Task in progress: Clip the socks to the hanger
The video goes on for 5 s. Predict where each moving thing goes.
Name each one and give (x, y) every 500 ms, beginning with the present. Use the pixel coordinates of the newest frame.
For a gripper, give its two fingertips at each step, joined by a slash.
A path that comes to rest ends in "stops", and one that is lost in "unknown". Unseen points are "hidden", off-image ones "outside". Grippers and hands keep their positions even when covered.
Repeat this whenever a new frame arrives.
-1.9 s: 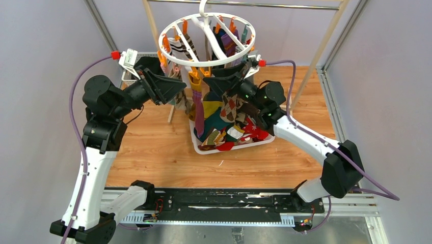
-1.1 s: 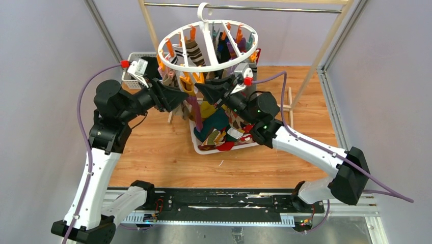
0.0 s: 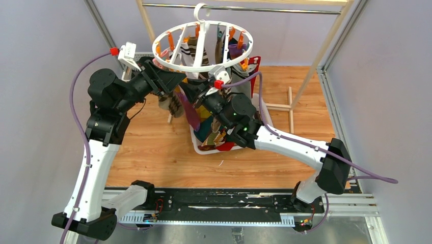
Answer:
orange clip: (184, 80) (182, 80) (180, 80) (175, 79) (167, 77) (165, 78) (168, 80) stops
robot's left gripper: (177, 73)/(185, 73) (177, 72)/(184, 72) (175, 72)/(182, 71) (174, 69)/(176, 69) (164, 65)/(167, 65) (164, 67)/(167, 68) (169, 71)/(172, 71) stops
robot's right gripper: (178, 82)/(181, 80) (175, 81)/(178, 79) (174, 81)/(177, 79) (173, 91)/(184, 82) (195, 92)/(205, 86) (206, 125)/(217, 113) (212, 151)/(222, 140) (216, 138)/(216, 138) (208, 145)/(215, 134) (216, 139)/(216, 139) (225, 120)/(225, 119)

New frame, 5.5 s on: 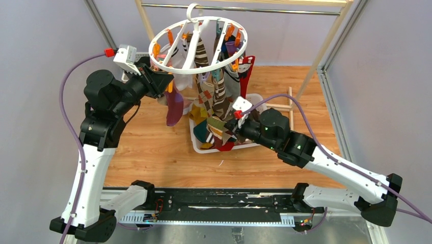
beige striped sock with maroon cuff: (219, 132) (223, 135) (226, 139) (224, 141) (223, 142) (223, 142) (221, 140) (218, 136) (209, 134) (186, 138) (187, 118)
robot's right gripper: (223, 123)/(223, 123) (234, 127)/(234, 126) (243, 131)/(254, 130) (237, 145)/(243, 128) (243, 141)/(241, 127) (239, 141)/(235, 128) (233, 137)/(233, 136) (226, 117)/(226, 117) (207, 119)/(208, 118) (185, 107)/(185, 107) (181, 100)/(182, 99)

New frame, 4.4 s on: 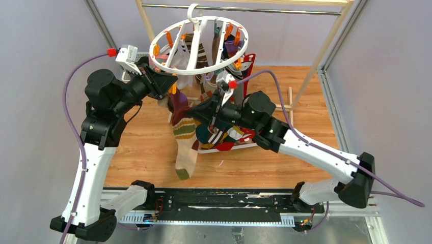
beige striped sock with maroon cuff: (186, 142) (187, 120) stops
robot's left gripper: (174, 76)/(176, 76) (177, 76)/(179, 76) (179, 76)/(181, 77) (180, 77)/(182, 77) stops
robot's right gripper: (185, 111)/(186, 111) (181, 101)/(182, 100) (182, 94)/(182, 94) (182, 95)/(182, 95) (180, 103)/(181, 103) (180, 100)/(180, 100) stops

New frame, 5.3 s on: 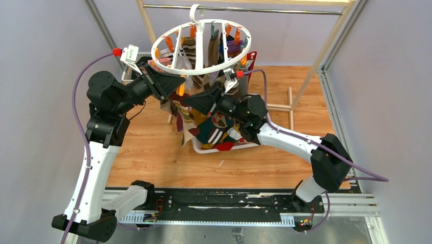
beige striped sock with maroon cuff: (186, 118) (187, 116) (188, 118) (187, 119) (188, 118) (188, 116) (189, 116) (190, 116) (197, 115) (195, 114) (193, 115)
robot's right gripper: (183, 99)/(183, 99) (184, 97)/(184, 97) (184, 97)/(184, 97) (184, 101)/(184, 101) (184, 98)/(184, 98) (184, 96)/(184, 96) (184, 93)/(184, 93) (187, 95)/(187, 95) (192, 90)/(192, 89) (189, 90)/(189, 89) (187, 95)/(187, 94)

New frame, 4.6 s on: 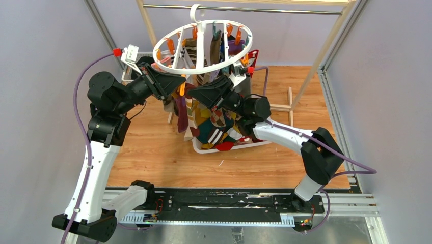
beige striped sock with maroon cuff: (193, 113) (194, 116) (194, 119) (190, 117) (191, 116) (195, 117) (198, 117) (191, 112) (194, 103) (199, 99) (197, 100)
orange clip: (183, 85) (183, 85) (183, 85) (183, 84) (184, 83) (185, 84) (186, 84) (189, 78) (192, 73) (191, 72) (188, 72)
robot's left gripper: (184, 77)/(185, 78) (184, 77)/(185, 78) (184, 77)/(185, 77) (184, 76)/(185, 76) (185, 74)/(186, 75) (187, 75)/(187, 76) (188, 76)/(188, 77) (188, 78)/(190, 80) (179, 84)/(188, 89) (149, 101)/(167, 103) (149, 129)/(167, 131)
robot's right gripper: (188, 91)/(188, 90) (188, 95)/(188, 95) (187, 97)/(187, 97) (185, 97)/(185, 96) (185, 94)/(185, 94) (188, 93)/(188, 93) (192, 90)/(191, 90) (192, 90)/(191, 89) (197, 100)/(197, 93) (243, 96)/(260, 91) (299, 114)/(318, 120)

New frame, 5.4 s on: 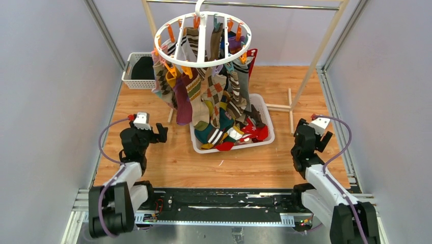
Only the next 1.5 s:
robot's left gripper: (150, 126)/(167, 127) (150, 116)/(168, 117) stops
robot's right gripper: (307, 128)/(324, 136) (296, 125)/(312, 130) (288, 123)/(307, 125) (288, 123)/(307, 125)

